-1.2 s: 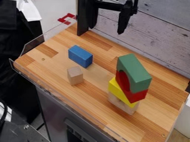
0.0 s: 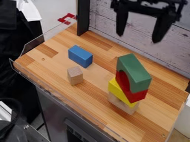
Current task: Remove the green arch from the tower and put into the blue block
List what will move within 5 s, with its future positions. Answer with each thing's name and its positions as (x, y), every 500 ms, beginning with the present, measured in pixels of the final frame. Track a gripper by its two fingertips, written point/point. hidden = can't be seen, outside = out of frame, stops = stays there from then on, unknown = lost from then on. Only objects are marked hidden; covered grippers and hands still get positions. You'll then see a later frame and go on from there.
green arch block: (134, 73) (134, 73) (134, 73) (134, 73) (134, 73) (126, 59) (118, 45) (111, 31) (90, 32) (85, 35) (87, 42)
black robot gripper: (120, 36)/(156, 42) (119, 50)/(152, 51) (118, 64)/(149, 60) (120, 72)/(149, 66) (124, 75)/(153, 69) (116, 62)/(141, 57) (108, 49)/(130, 45) (101, 37)/(119, 32) (82, 37)/(97, 33) (80, 40)/(93, 36) (83, 47)/(95, 42)

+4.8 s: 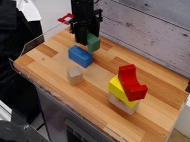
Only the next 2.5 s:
green arch block: (88, 40) (86, 45) (84, 47) (83, 47) stops
black robot gripper: (83, 45)/(95, 40) (81, 49)/(93, 44) (79, 49)/(91, 44) (75, 45)/(91, 39) (72, 40)/(90, 35) (69, 36)/(90, 31)

